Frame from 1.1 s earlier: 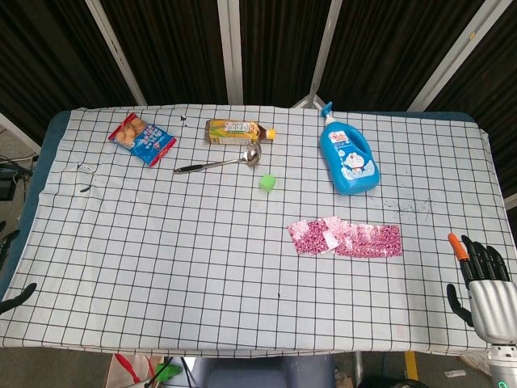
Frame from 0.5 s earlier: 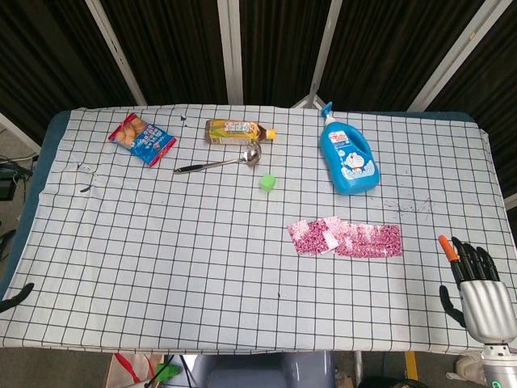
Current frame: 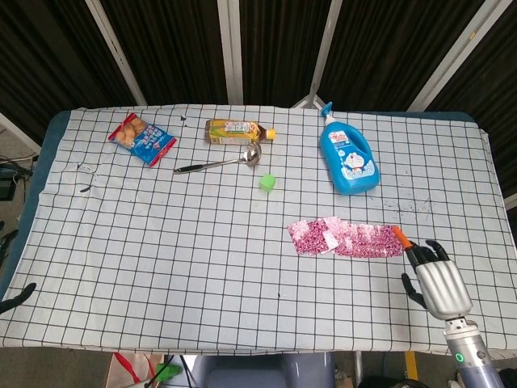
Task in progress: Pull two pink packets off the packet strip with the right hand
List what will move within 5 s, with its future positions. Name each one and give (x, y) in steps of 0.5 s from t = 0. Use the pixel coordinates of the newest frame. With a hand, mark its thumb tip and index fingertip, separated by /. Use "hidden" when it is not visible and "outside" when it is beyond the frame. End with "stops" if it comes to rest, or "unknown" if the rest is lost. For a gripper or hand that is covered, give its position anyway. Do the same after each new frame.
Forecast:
pink patterned packet: (302, 237) (302, 237) (302, 237) (302, 237) (301, 237) (299, 238) (290, 243) (276, 250) (272, 251) stops
left robot hand: (35, 285)/(17, 231) (33, 283)/(15, 230) (31, 282)/(13, 229) (31, 282)/(12, 228) (30, 281)/(11, 228) (29, 281)/(10, 228) stops
right robot hand: (404, 275)/(394, 227) (363, 261)/(347, 230) (336, 261)/(320, 238) (323, 260)/(307, 241) (319, 258)/(304, 241) (315, 259)/(301, 242) (304, 265)/(289, 249) (289, 271)/(274, 257) (298, 265)/(283, 249) (316, 258)/(301, 240) (324, 255)/(310, 237)

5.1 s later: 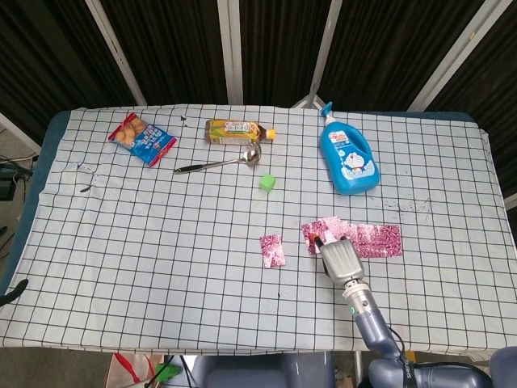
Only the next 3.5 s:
pink patterned packet: (314, 238) (315, 240) (315, 241) (319, 247) (326, 257) (334, 270) (338, 281) (339, 285)
right robot hand: (325, 255)/(311, 236) (324, 258)/(309, 239) (324, 261)/(309, 241) (328, 268)/(313, 248) (335, 278)/(320, 258) (343, 292)/(328, 271) (349, 302)/(333, 280) (351, 304)/(334, 280)

